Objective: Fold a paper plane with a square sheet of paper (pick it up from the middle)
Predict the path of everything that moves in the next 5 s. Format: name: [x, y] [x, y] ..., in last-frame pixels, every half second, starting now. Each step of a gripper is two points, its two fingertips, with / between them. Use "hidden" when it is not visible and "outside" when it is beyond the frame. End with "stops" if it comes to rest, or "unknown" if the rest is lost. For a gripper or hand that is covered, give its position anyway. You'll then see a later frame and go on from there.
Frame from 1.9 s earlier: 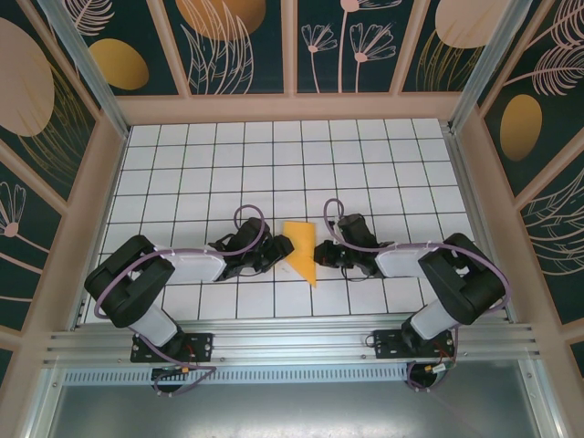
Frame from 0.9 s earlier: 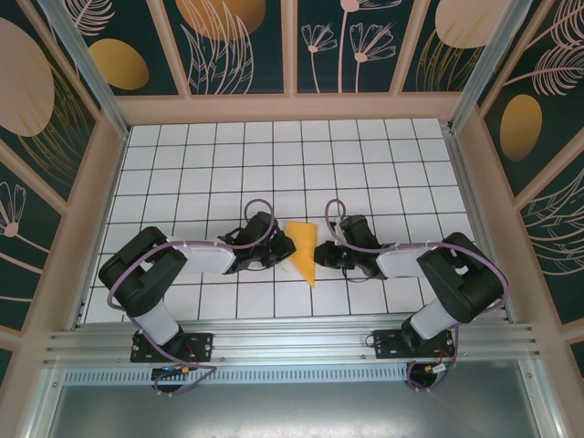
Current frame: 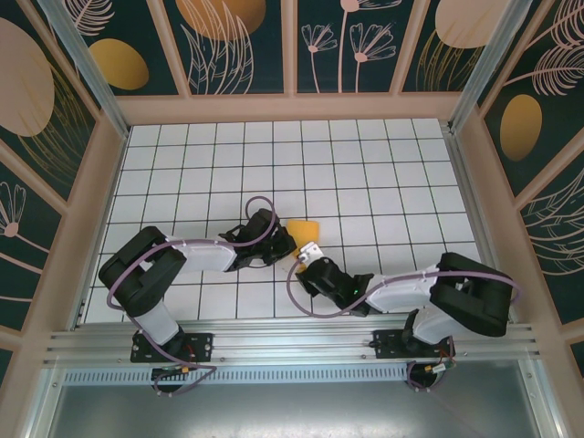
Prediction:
robot's left gripper: [294, 246]/[294, 246] [294, 246]/[295, 246] [292, 246]/[295, 244] [272, 243]/[286, 233] [268, 244]/[280, 235] [283, 243]/[297, 234] [283, 248]/[296, 239] [288, 245]/[290, 244] [288, 245]/[288, 245] [289, 245]/[289, 244] [279, 246]/[291, 239]
robot's right gripper: [301, 269]/[311, 262] [303, 266]/[309, 261] [304, 263]/[304, 262] [299, 265]/[300, 264] [303, 265]/[304, 265] [304, 266]/[305, 266] [302, 269]/[303, 269] [301, 268]/[302, 268] [294, 266]/[299, 262] [295, 263]/[298, 262] [302, 262]/[303, 261]

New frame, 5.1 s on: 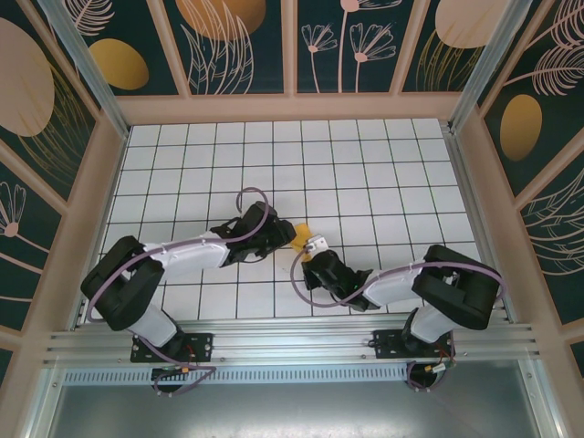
robot's left gripper: [276, 242]/[291, 233] [276, 239]/[287, 233] [290, 243]/[298, 238] [299, 241]/[306, 237] [302, 238]/[309, 234] [302, 238]/[310, 234] [300, 232]/[308, 227] [301, 243]/[310, 238] stops

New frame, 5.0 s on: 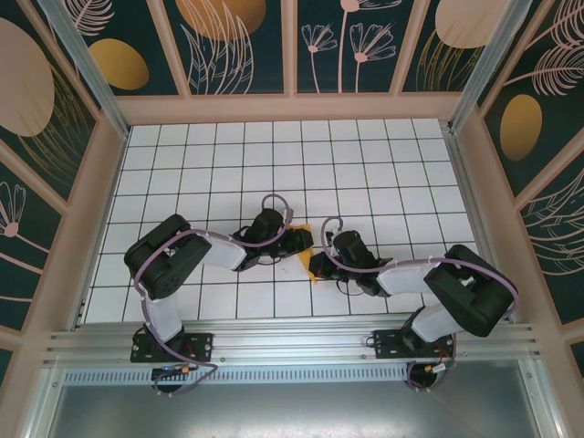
robot's right gripper: [309, 264]/[310, 264] [309, 266]/[309, 266] [310, 272]/[313, 272] [313, 273]/[313, 273] [314, 272]/[317, 273] [318, 277]/[318, 277] [318, 267]/[321, 268] [309, 264]/[309, 265] [317, 267]/[317, 267] [312, 260]/[313, 260] [313, 267]/[314, 267]

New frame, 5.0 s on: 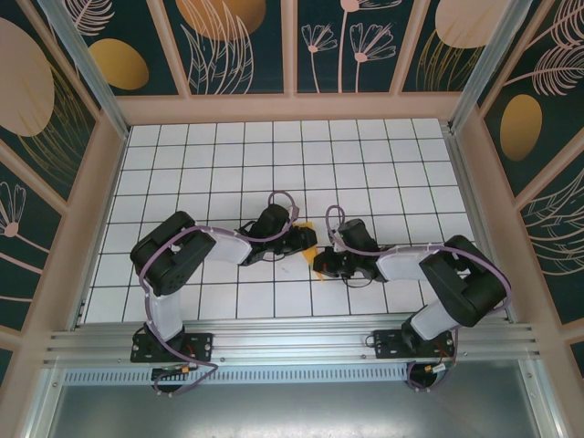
robot's right gripper: [313, 267]/[314, 267] [319, 273]/[320, 274] [325, 278]/[326, 278] [312, 263]/[313, 263] [317, 272]/[318, 273] [326, 280]/[327, 280] [312, 259]/[314, 259] [314, 265]/[315, 265] [310, 258]/[311, 258] stops

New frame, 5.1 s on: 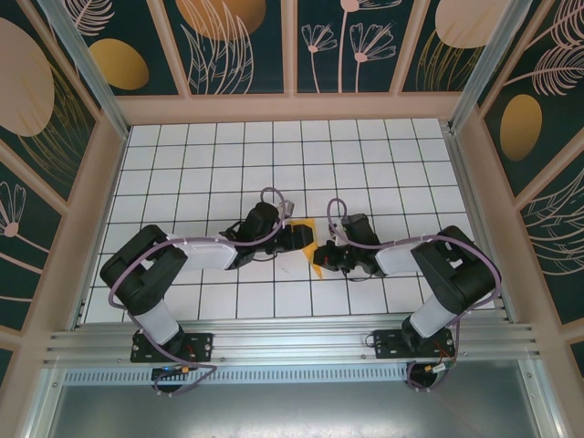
orange folded paper: [308, 240] [308, 240] [308, 240] [308, 240] [308, 240] [308, 240] [308, 240] [308, 239] [306, 241] [303, 247] [297, 252]
robot's left gripper: [303, 238]/[314, 236] [306, 248]/[315, 244] [309, 248]/[318, 244] [306, 240]/[315, 236] [298, 228]/[307, 224] [290, 221]/[300, 216] [275, 208]/[287, 204] [278, 234]/[292, 228] [289, 240]/[303, 235] [286, 249]/[287, 249] [285, 252]/[285, 252]
robot's right gripper: [312, 260]/[313, 261] [312, 260]/[313, 261] [312, 260]/[313, 261] [312, 261]/[313, 261] [313, 261]/[313, 261] [312, 261]/[313, 261] [312, 259]/[314, 260] [331, 232]/[337, 234] [335, 245]/[343, 249] [327, 251]/[336, 254] [302, 247]/[312, 248]

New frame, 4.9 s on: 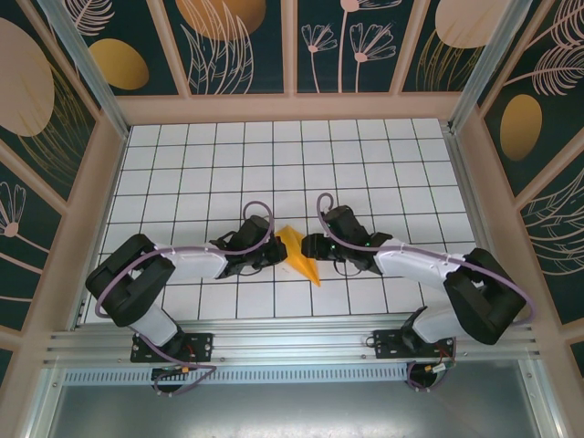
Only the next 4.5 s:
orange folded paper: [297, 252] [297, 251] [296, 252] [296, 253] [295, 253] [295, 254] [297, 250] [300, 234] [297, 222] [291, 209]
robot's left gripper: [285, 253]/[285, 253] [285, 252]/[285, 252] [284, 252]/[284, 252] [283, 253]/[283, 253] [283, 254]/[283, 254] [283, 254]/[283, 254] [282, 254]/[283, 253] [255, 238]/[270, 233] [231, 239]/[249, 231] [223, 243]/[242, 234]
robot's right gripper: [304, 247]/[314, 247] [301, 250]/[311, 249] [299, 254]/[310, 254] [299, 250]/[310, 249] [295, 254]/[306, 252] [295, 264]/[305, 262] [301, 268]/[303, 267] [306, 243]/[307, 243] [304, 237]/[305, 237] [298, 219]/[299, 219]

